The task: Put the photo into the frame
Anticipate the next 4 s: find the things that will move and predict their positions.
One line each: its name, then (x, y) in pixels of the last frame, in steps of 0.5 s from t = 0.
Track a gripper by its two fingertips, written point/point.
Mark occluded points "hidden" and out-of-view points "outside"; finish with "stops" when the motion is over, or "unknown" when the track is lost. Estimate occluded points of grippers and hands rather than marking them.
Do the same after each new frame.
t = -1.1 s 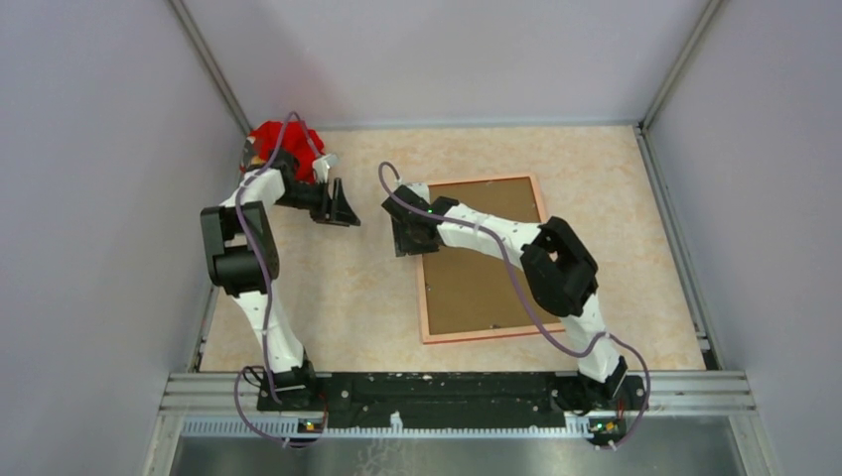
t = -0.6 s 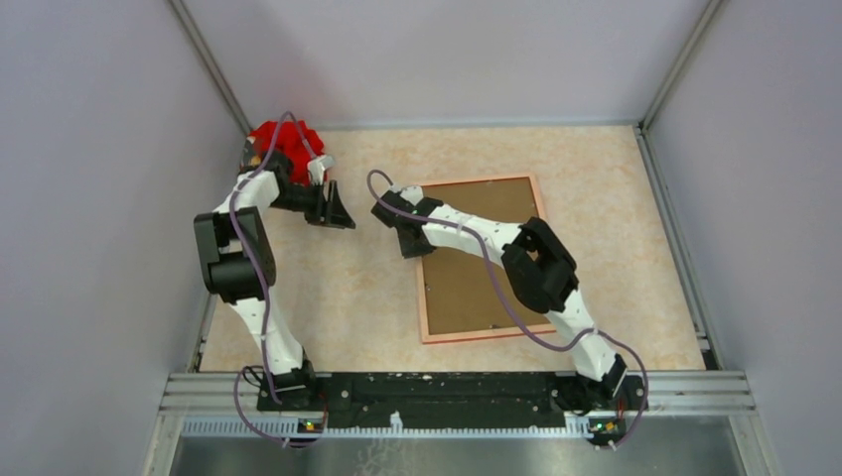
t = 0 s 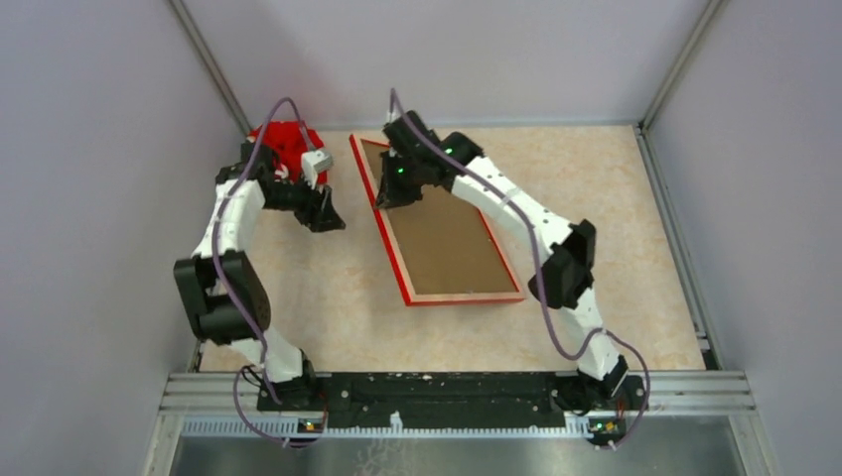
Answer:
red picture frame: (438, 225) (435, 216) (493, 208) (462, 241) (450, 262) stops
robot's left gripper: (334, 212)/(345, 225) (362, 172)/(375, 203) (426, 166)/(435, 192) (418, 217)/(425, 234) (360, 215)/(370, 228) (323, 202)/(346, 212) (322, 229)/(348, 233) (324, 237)/(352, 244) (326, 228)/(356, 238)
robot's right gripper: (382, 206)/(382, 206) (417, 167)/(418, 167) (521, 158)/(521, 159) (533, 217)/(533, 217) (525, 235)/(526, 238) (560, 204)/(581, 224) (592, 218)/(624, 238) (591, 236)/(627, 251) (574, 220)/(612, 227)

